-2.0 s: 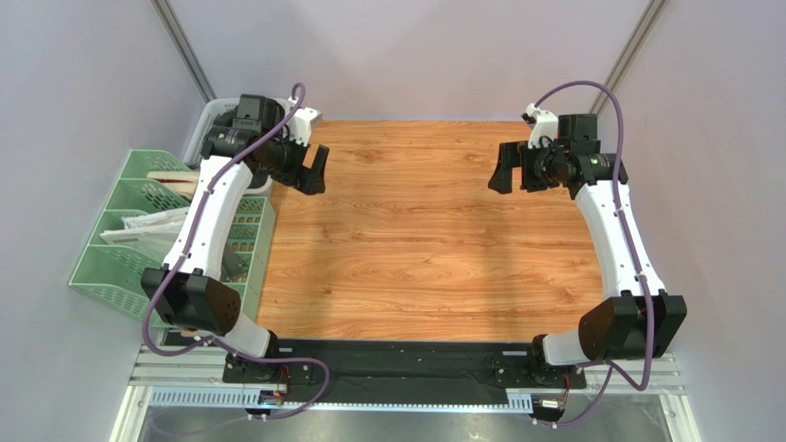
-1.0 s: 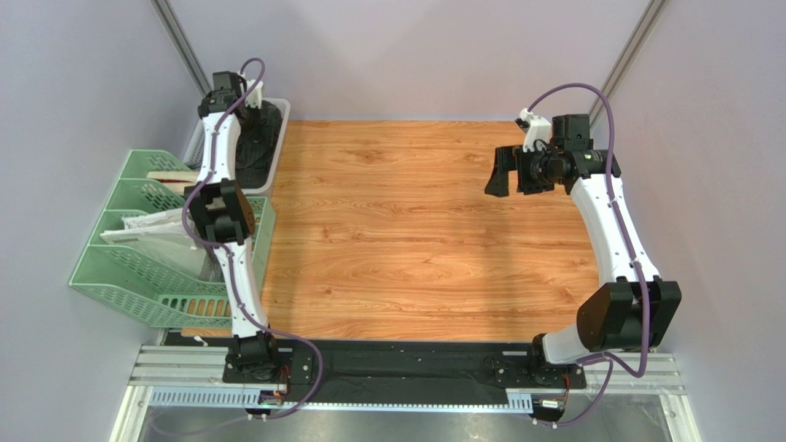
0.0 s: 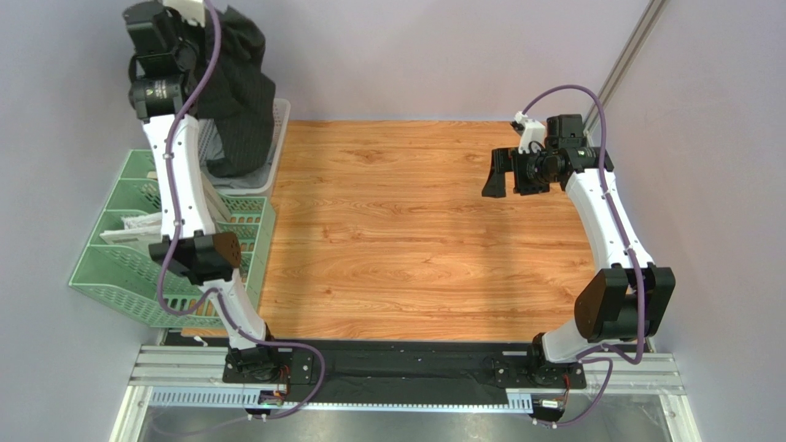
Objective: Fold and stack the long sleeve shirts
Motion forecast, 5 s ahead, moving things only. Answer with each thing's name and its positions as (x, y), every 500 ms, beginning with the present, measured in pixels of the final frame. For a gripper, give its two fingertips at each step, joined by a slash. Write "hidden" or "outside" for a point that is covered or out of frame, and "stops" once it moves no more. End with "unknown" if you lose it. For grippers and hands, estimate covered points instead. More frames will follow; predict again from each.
dark pinstriped long sleeve shirt: (228, 88) (298, 54) (417, 90) (421, 218) (421, 238) (421, 238) (422, 234) (428, 229) (435, 207) (441, 203) (442, 204)
robot's left gripper: (195, 36)/(195, 36) outside outside (325, 198)/(344, 217) (323, 232)/(341, 247) (350, 228)/(362, 253) (329, 229)/(329, 229) (312, 206)/(312, 206) (374, 90)/(374, 90) (403, 67)/(403, 67) (390, 46)/(390, 46)
robot's right gripper: (483, 194)/(513, 191) (483, 194)/(512, 191) (493, 191)/(522, 190) (512, 211)/(540, 210) (451, 243)/(470, 232) (465, 241)/(465, 241) (475, 230)/(475, 230) (482, 218)/(482, 218) (468, 147)/(489, 143) (445, 197)/(466, 181) (426, 188)/(432, 185)

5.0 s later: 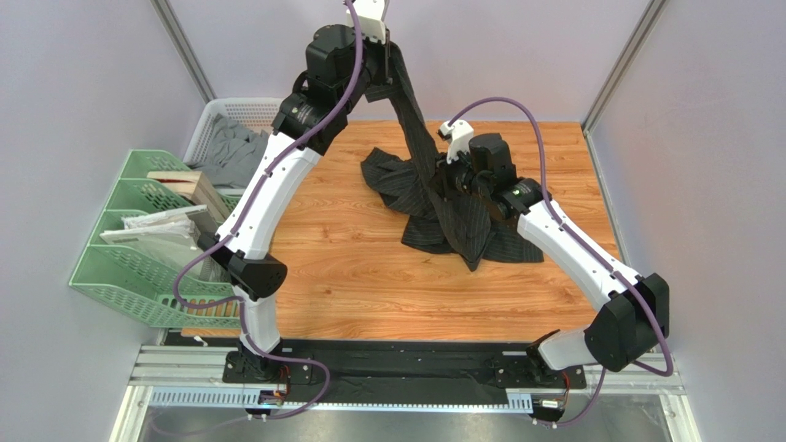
dark pinstriped long sleeve shirt: (442, 204) (468, 196) (481, 205) (488, 206) (489, 203) (489, 203) (489, 200) (489, 188) (464, 208) (452, 218) (451, 220)
robot's left gripper: (389, 46)/(389, 46) (428, 178)/(429, 182) (376, 182)/(387, 205) (380, 180)/(391, 193) (385, 180)/(395, 189) (374, 199)/(388, 206) (391, 182)/(397, 185) (376, 173)/(376, 173) (363, 212)/(363, 212) (351, 246)/(354, 255) (352, 249)/(362, 266)
robot's right gripper: (429, 184)/(432, 182) (484, 135)/(484, 135) (514, 153)/(514, 153) (514, 144)/(514, 144) (513, 137)/(513, 137) (513, 137)/(513, 137) (512, 135)/(512, 135) (536, 119)/(536, 119) (536, 161)/(536, 161) (523, 200)/(523, 200) (523, 200)/(523, 200)

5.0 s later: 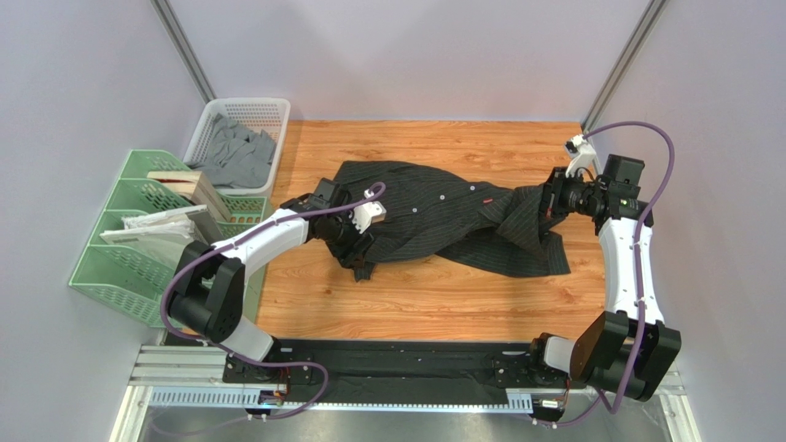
dark pinstriped long sleeve shirt: (451, 220) (456, 214) (485, 156) (487, 201) (436, 214) (429, 245) (427, 253) (426, 253) (423, 246) stops
robot's left gripper: (352, 249)/(362, 266) (347, 239)/(347, 239) (311, 102)/(311, 102) (210, 106)/(210, 106) (339, 119)/(339, 119) (314, 150)/(334, 169) (331, 233)/(345, 252) (326, 233)/(338, 249) (314, 216)/(320, 222) (327, 220)/(338, 233) (314, 230)/(319, 236)
robot's right gripper: (523, 200)/(523, 200) (529, 184)/(529, 184) (584, 70)/(584, 70) (701, 139)/(701, 139) (545, 110)/(546, 110) (529, 153)/(556, 145) (501, 261)/(525, 258) (509, 266)/(509, 266) (457, 102)/(473, 98) (472, 239)/(490, 231) (498, 234)/(507, 228)

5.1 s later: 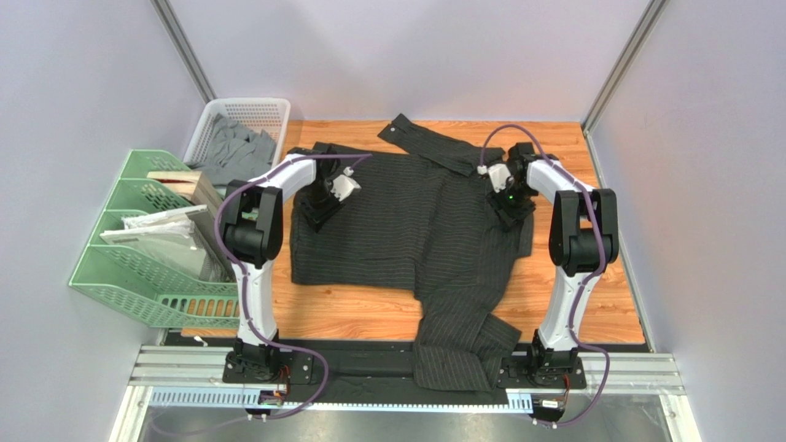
robot's left gripper: (312, 226)/(317, 232) (323, 213)/(333, 226) (320, 242)/(328, 251) (311, 263)/(319, 275) (323, 166)/(339, 180) (317, 150)/(336, 156) (309, 148)/(327, 152) (314, 150)/(330, 157) (319, 152)/(331, 157) (324, 154)/(331, 158) (328, 158)/(328, 158)
robot's right gripper: (507, 230)/(517, 224) (516, 226)/(533, 215) (515, 257)/(529, 249) (522, 275)/(534, 266) (501, 167)/(518, 161) (496, 140)/(511, 144) (490, 145)/(503, 151) (487, 142)/(497, 147) (487, 145)/(488, 146) stops

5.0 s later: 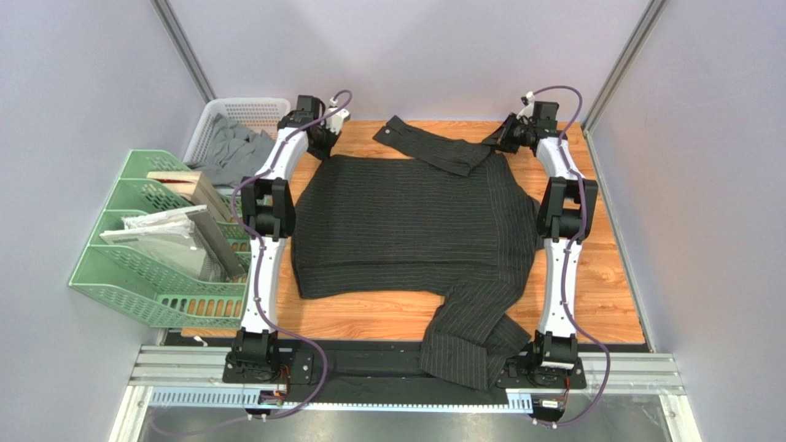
dark pinstriped long sleeve shirt: (427, 243) (426, 239) (426, 245) (426, 253) (427, 258) stops
robot's left gripper: (328, 158)/(328, 158) (322, 131)/(322, 131) (317, 154)/(317, 154) (311, 174)/(311, 174) (305, 173)/(310, 188) (327, 198)/(330, 207) (336, 164)/(351, 186) (320, 104)/(346, 128) (314, 123)/(340, 145) (309, 127)/(336, 148) (342, 119)/(362, 138)
robot's right gripper: (485, 143)/(485, 143) (494, 120)/(494, 120) (498, 148)/(498, 148) (498, 187)/(498, 187) (495, 196)/(507, 202) (497, 215)/(505, 218) (477, 167)/(496, 164) (428, 173)/(444, 165) (430, 175)/(443, 166) (436, 171)/(436, 171) (442, 148)/(442, 148)

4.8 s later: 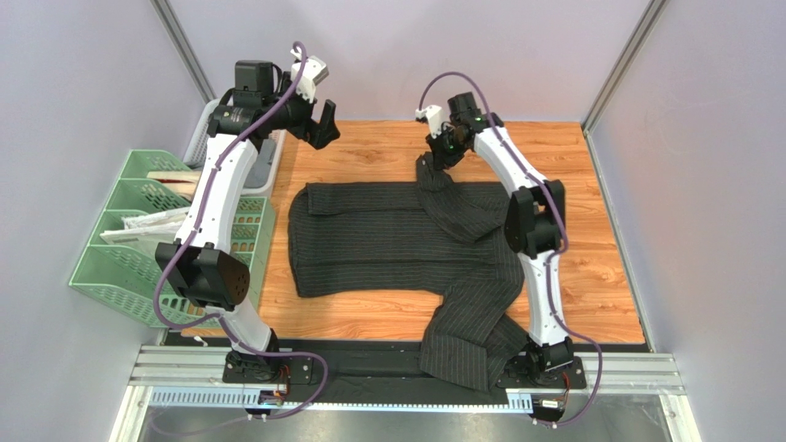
robot's left gripper: (315, 116)/(340, 134) (381, 139)/(395, 159) (423, 164)/(429, 185) (442, 193)/(442, 194) (452, 230)/(452, 230) (450, 277)/(450, 277) (448, 281)/(448, 281) (449, 266)/(449, 266) (422, 279)/(422, 279) (409, 293)/(409, 293) (418, 242)/(418, 242)
robot's right gripper: (437, 167)/(437, 167) (449, 168)/(449, 168) (455, 191)/(455, 191) (459, 199)/(459, 199) (497, 204)/(523, 185) (499, 200)/(515, 198) (479, 201)/(484, 202) (466, 221)/(471, 221) (465, 221)/(471, 222) (476, 216)/(482, 217) (482, 215)/(493, 215)

